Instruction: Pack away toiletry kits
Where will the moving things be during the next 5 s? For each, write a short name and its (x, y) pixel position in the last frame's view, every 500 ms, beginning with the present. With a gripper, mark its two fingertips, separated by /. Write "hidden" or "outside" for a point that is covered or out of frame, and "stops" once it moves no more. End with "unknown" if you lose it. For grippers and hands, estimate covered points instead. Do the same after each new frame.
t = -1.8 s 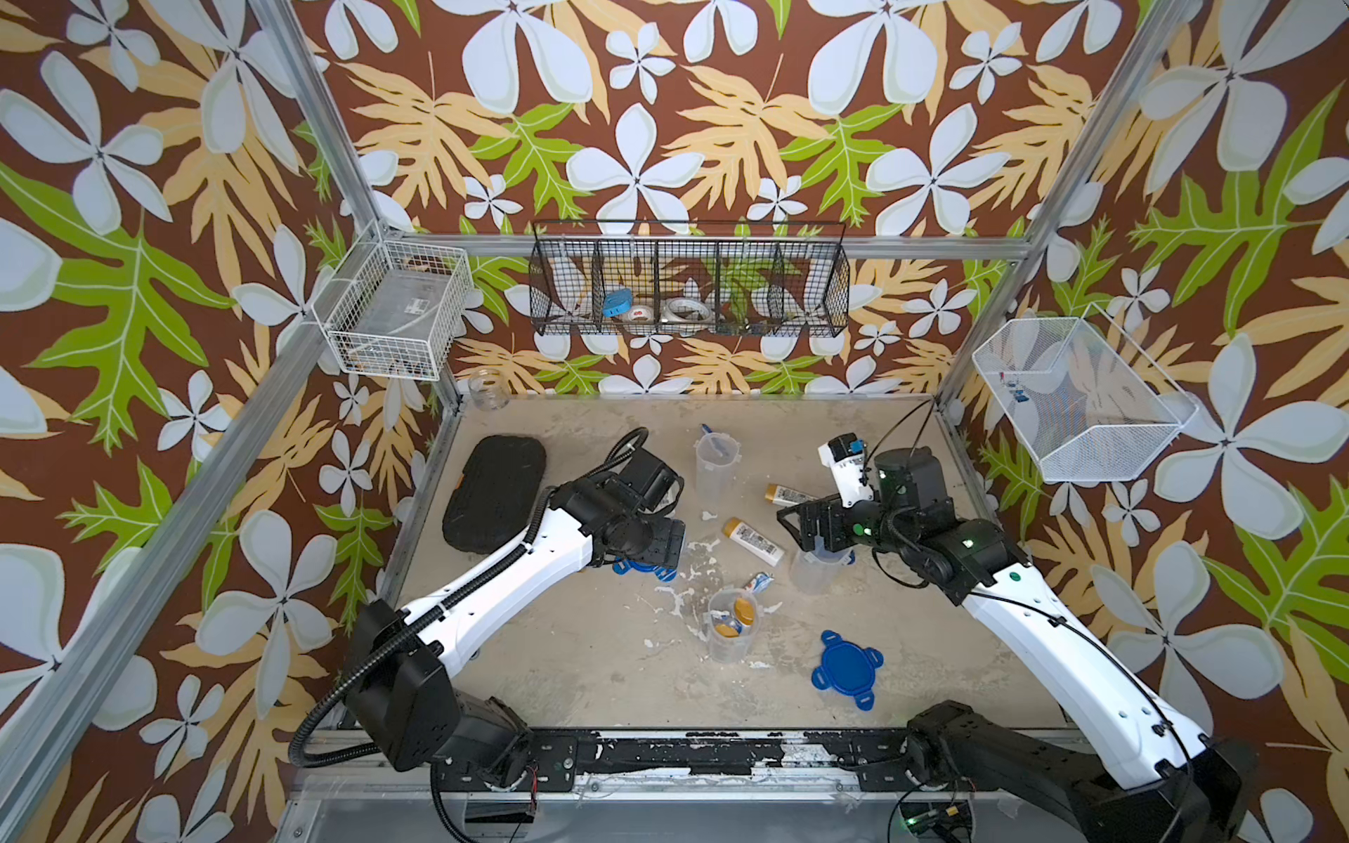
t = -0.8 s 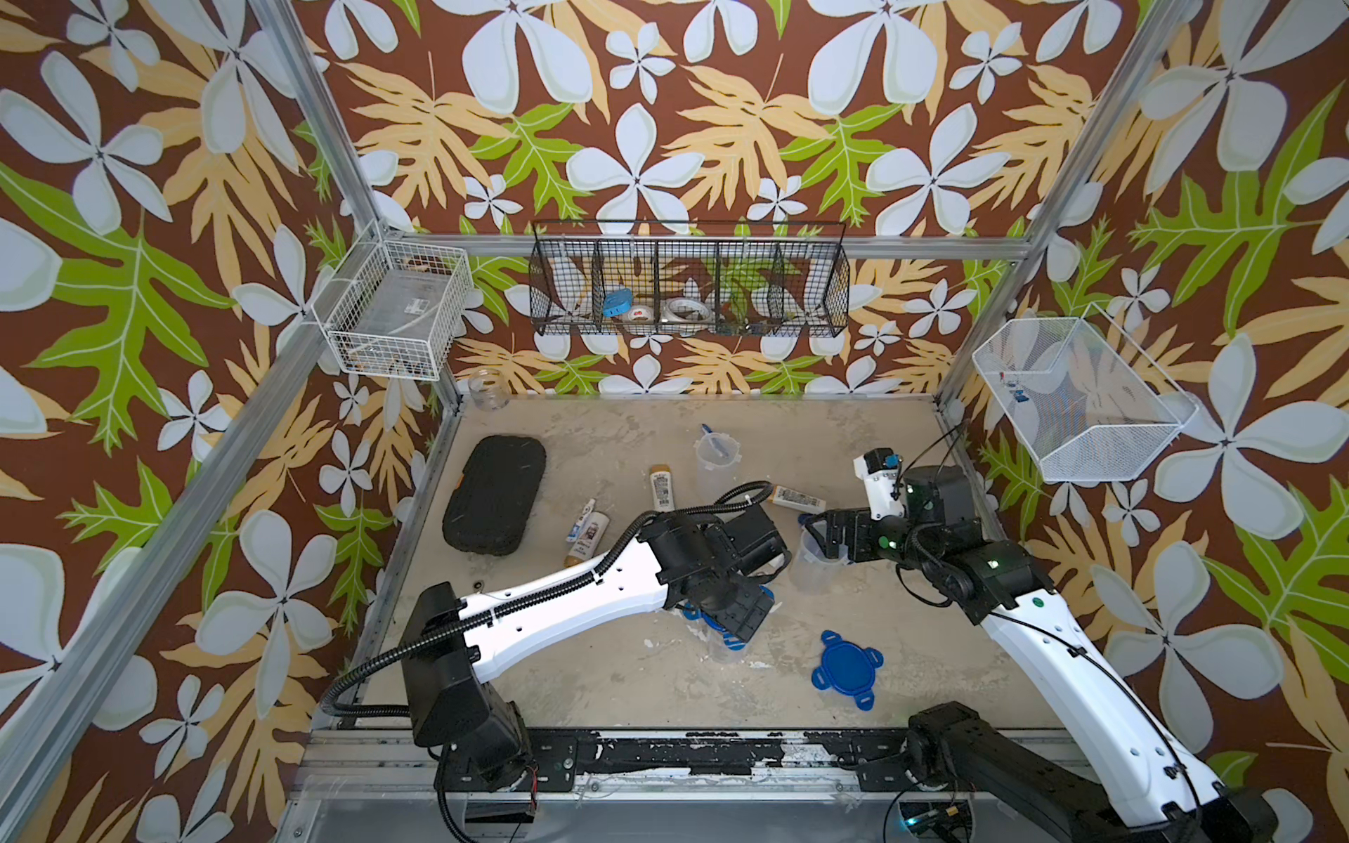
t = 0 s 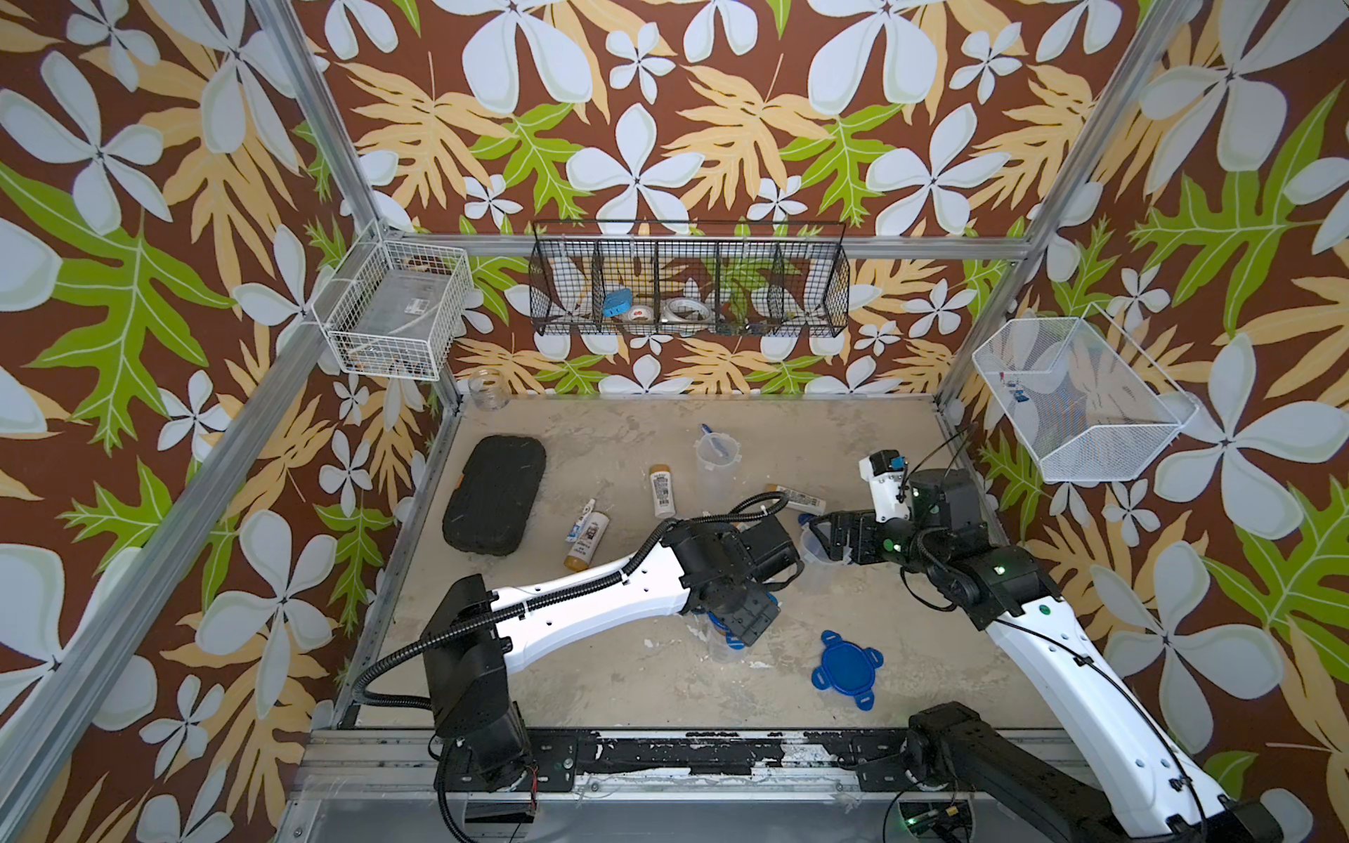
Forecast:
robot's left gripper: (716, 586)/(757, 624) (716, 593)/(758, 631) (717, 593)/(761, 629) (713, 594)/(759, 627) (708, 597)/(760, 634) (707, 596)/(762, 634) (694, 620)/(740, 637) (696, 619)/(731, 624) stops
robot's right gripper: (812, 523)/(860, 519) (812, 524)/(860, 521) (812, 525)/(861, 522) (814, 522)/(862, 518) (815, 522)/(864, 517) (819, 530)/(870, 525) (787, 569)/(823, 553) (765, 601)/(788, 589) (766, 608)/(784, 599) (762, 612)/(772, 607) (756, 620)/(766, 614)

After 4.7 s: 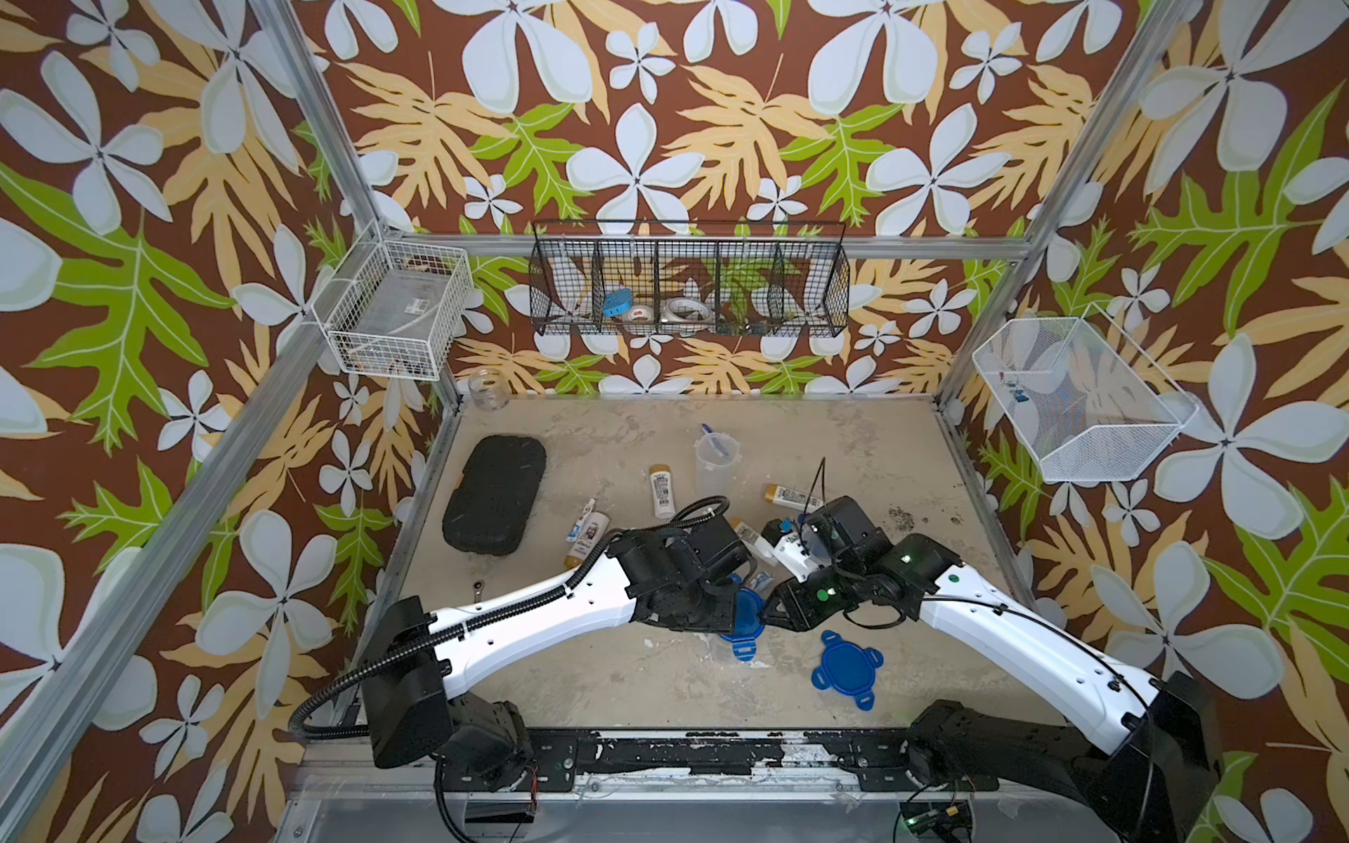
robot's left gripper: (703, 618)/(734, 620) (707, 623)/(736, 622) (709, 623)/(737, 622) (706, 617)/(736, 616) (710, 615)/(740, 613) (720, 613)/(748, 611) (712, 610)/(744, 609) (688, 602)/(727, 605) (675, 602)/(715, 611) (679, 609)/(720, 619) (682, 611)/(720, 622)
robot's right gripper: (760, 619)/(769, 613) (751, 624)/(763, 618) (748, 628)/(761, 621) (756, 612)/(772, 603) (756, 613)/(768, 607) (747, 618)/(758, 612) (753, 604)/(772, 592) (776, 624)/(797, 610) (775, 654)/(799, 641) stops

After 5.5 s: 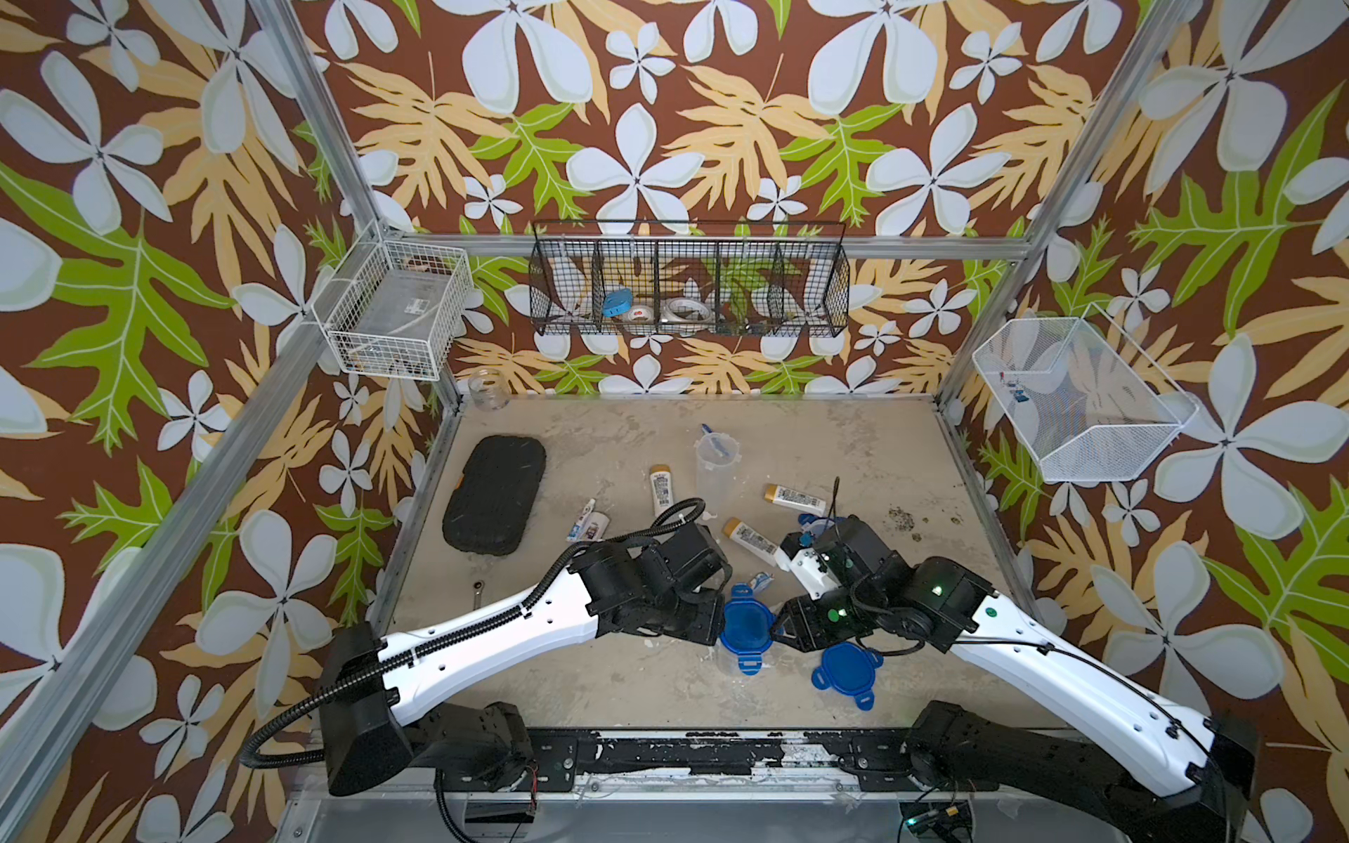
robot's left gripper: (691, 620)/(723, 627) (705, 625)/(731, 630) (710, 632)/(733, 635) (716, 632)/(736, 634) (717, 634)/(736, 636) (718, 636)/(736, 637) (718, 635)/(736, 636) (718, 635)/(736, 636) (730, 637)/(747, 637) (708, 617)/(742, 618) (685, 604)/(721, 608)
robot's right gripper: (770, 635)/(785, 630) (763, 637)/(776, 634) (760, 639)/(774, 637) (761, 640)/(776, 638) (756, 644)/(772, 642) (754, 645)/(770, 644) (755, 642)/(772, 640) (756, 643)/(774, 640) (758, 647)/(775, 645) (746, 615)/(764, 609) (742, 582)/(766, 572)

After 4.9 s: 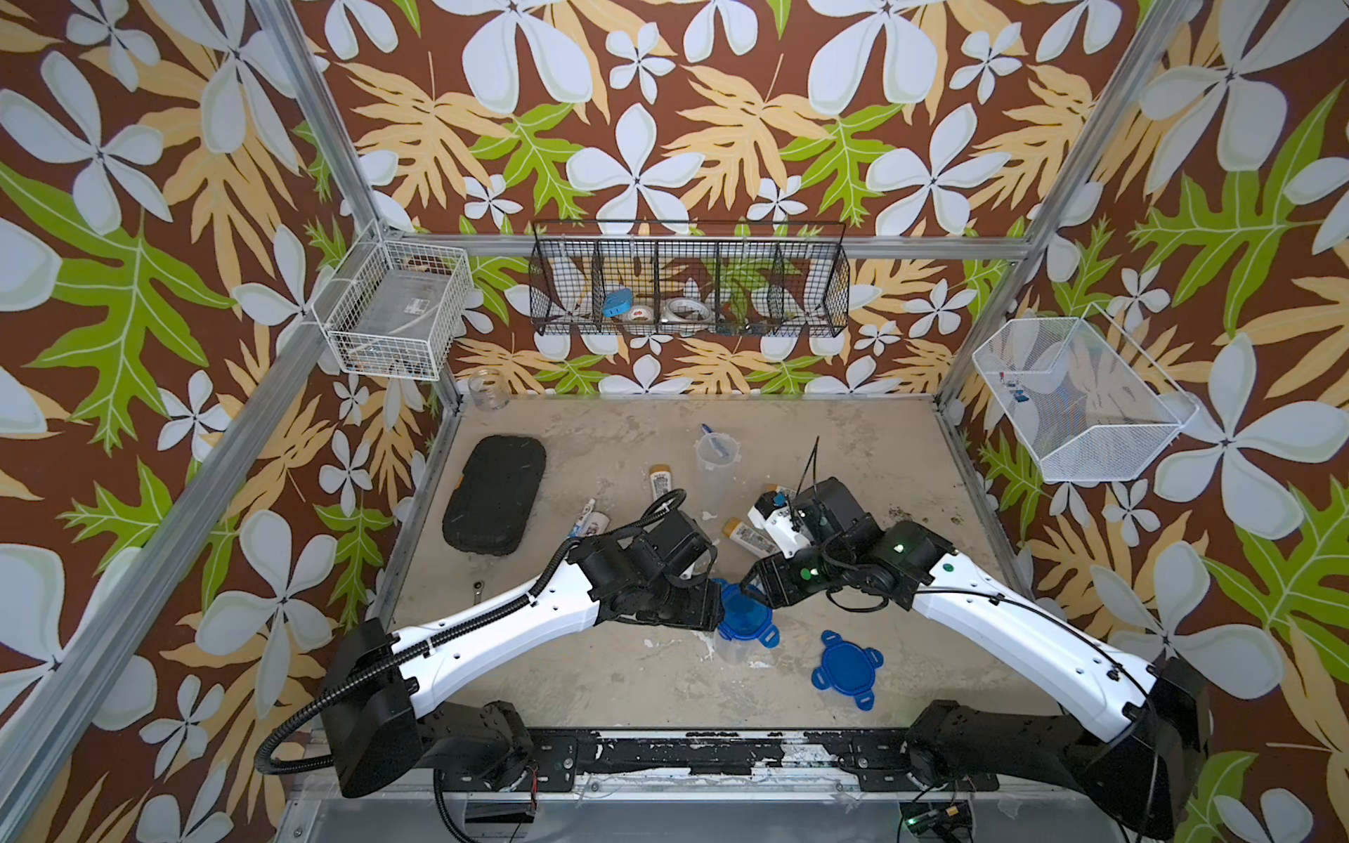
blue clip lid: (742, 613) (742, 613) (742, 614) (740, 615) (739, 615) (733, 615) (728, 615) (717, 613) (682, 583) (622, 485) (619, 451)
clear container filled with toiletries: (738, 626) (738, 626) (738, 626) (738, 626) (737, 626) (731, 627) (726, 628) (717, 627) (685, 599) (626, 503) (621, 471)
robot's left gripper: (685, 613)/(723, 616) (717, 567)/(745, 575) (717, 591)/(740, 600) (710, 608)/(732, 615) (714, 617)/(737, 621) (691, 601)/(744, 611) (699, 587)/(755, 612) (700, 597)/(754, 627) (669, 573)/(718, 593) (595, 463)/(642, 465) (600, 445)/(648, 447)
robot's right gripper: (741, 589)/(764, 579) (770, 639)/(792, 629) (771, 644)/(791, 639) (766, 636)/(785, 633) (765, 635)/(785, 632) (763, 625)/(784, 621) (764, 628)/(799, 621) (777, 618)/(819, 613) (779, 551)/(827, 540) (761, 542)/(808, 528) (767, 538)/(816, 523)

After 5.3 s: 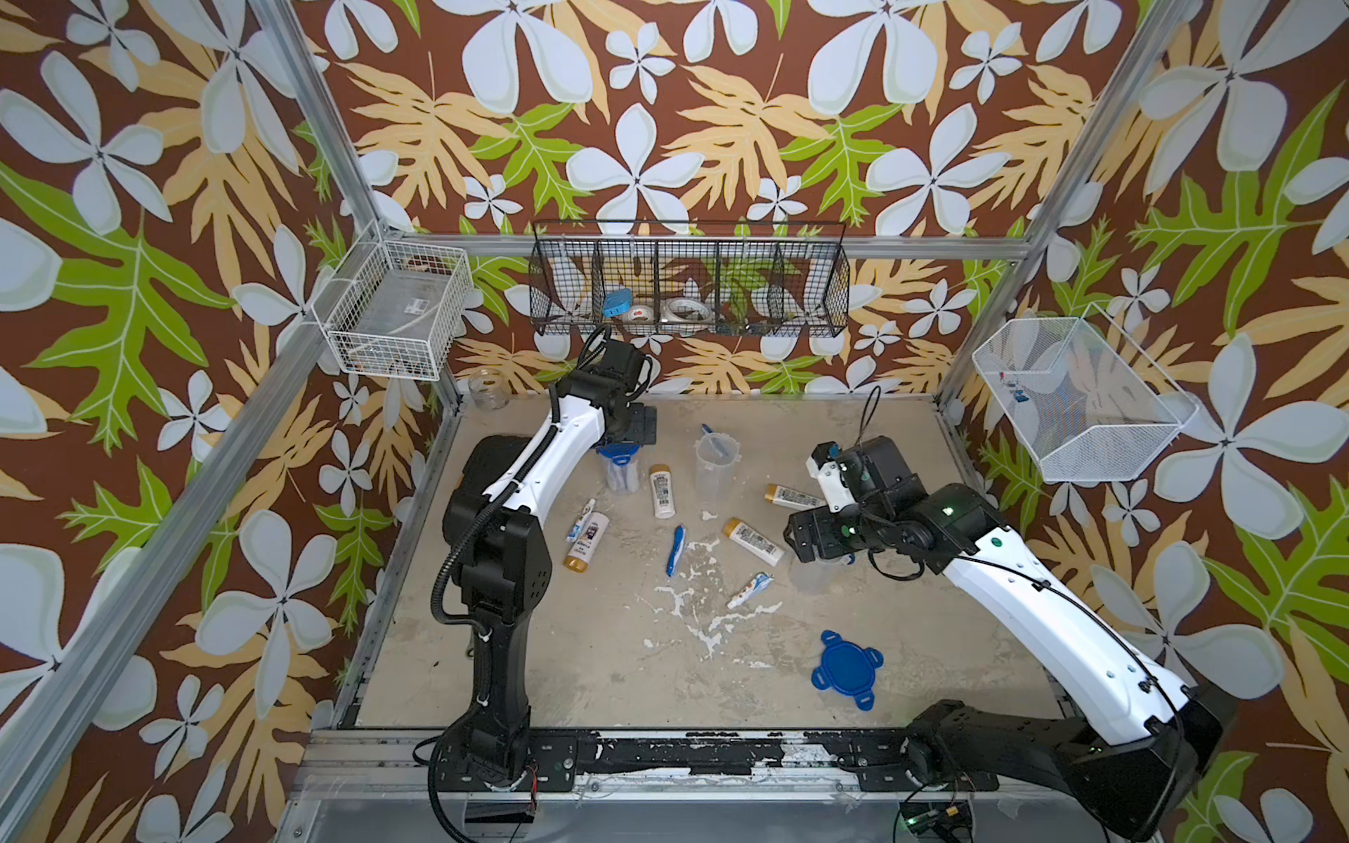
white bottle with orange cap: (752, 542) (752, 542) (752, 542) (752, 542) hidden hidden (759, 540) (765, 547) (801, 544) (846, 517) (841, 514)
robot's left gripper: (594, 432)/(645, 433) (653, 488)/(708, 491) (737, 527)/(783, 519) (742, 544)/(782, 536) (737, 559)/(761, 557) (729, 564)/(741, 565) (733, 555)/(746, 559) (763, 573)/(776, 580) (739, 556)/(791, 586) (722, 540)/(777, 552) (670, 531)/(720, 530)
robot's right gripper: (786, 536)/(837, 523) (822, 534)/(876, 528) (831, 534)/(884, 532) (832, 536)/(885, 533) (836, 530)/(890, 528) (840, 535)/(894, 533) (802, 547)/(839, 546) (757, 551)/(776, 550) (785, 522)/(793, 521) (837, 512)/(849, 509) (824, 513)/(836, 510)

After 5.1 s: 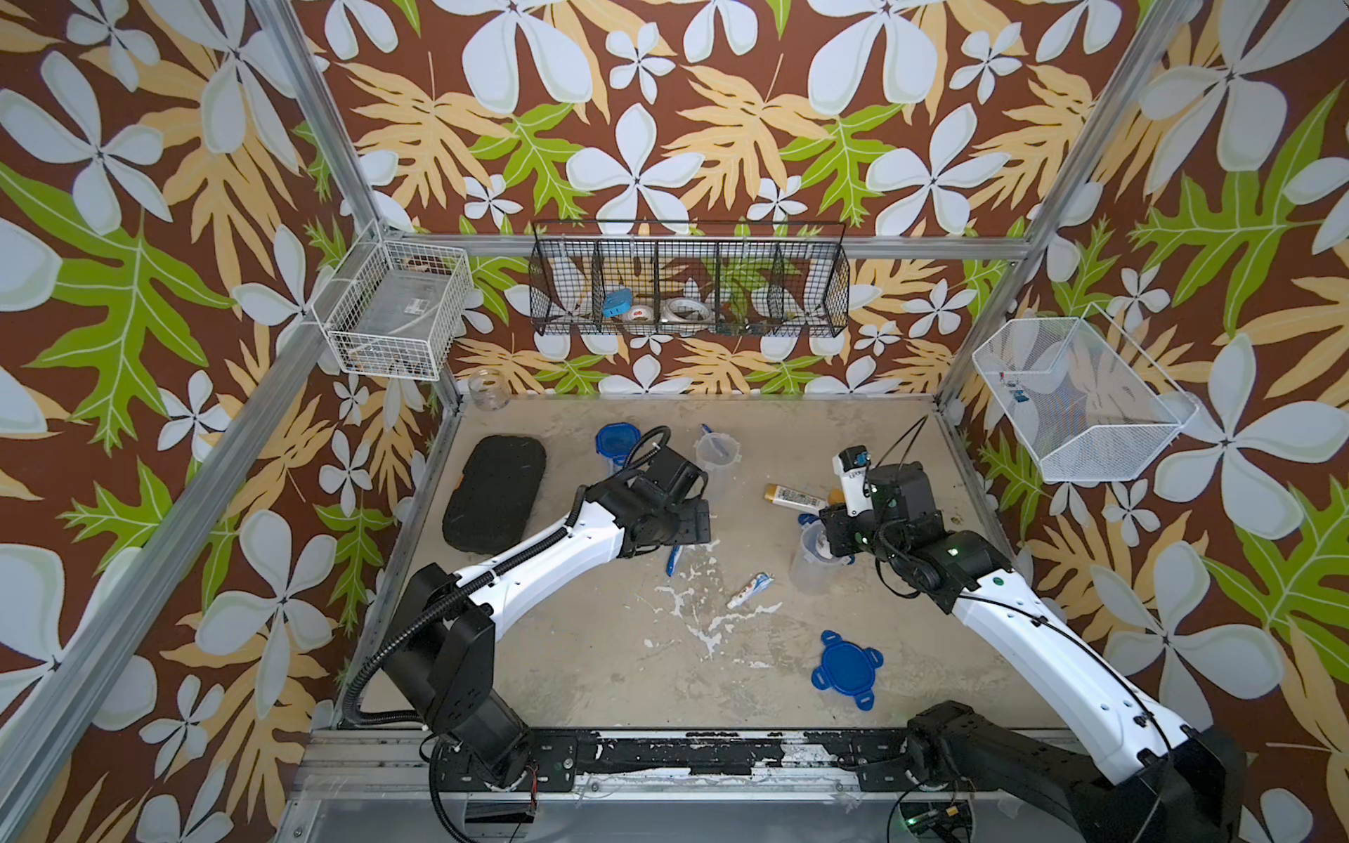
white bottle with orange cap: (839, 514) (833, 529) (829, 545) (826, 567) stops
white bottle with orange cap: hidden (662, 491) (662, 491) hidden hidden hidden (708, 548) (734, 553) (745, 554) stops
robot's left gripper: (655, 529)/(705, 525) (618, 515)/(663, 506) (643, 496)/(681, 489) (647, 506)/(678, 500) (662, 502)/(668, 500) (663, 516)/(673, 515) (691, 565)/(702, 569) (726, 578)/(736, 584) (727, 570)/(738, 576) (729, 566)/(739, 572) (725, 559)/(743, 568)
robot's right gripper: (822, 513)/(833, 511) (819, 532)/(830, 529) (819, 539)/(833, 535) (815, 533)/(838, 527) (820, 519)/(849, 513) (797, 529)/(834, 523) (738, 531)/(762, 532) (723, 543)/(733, 543) stops

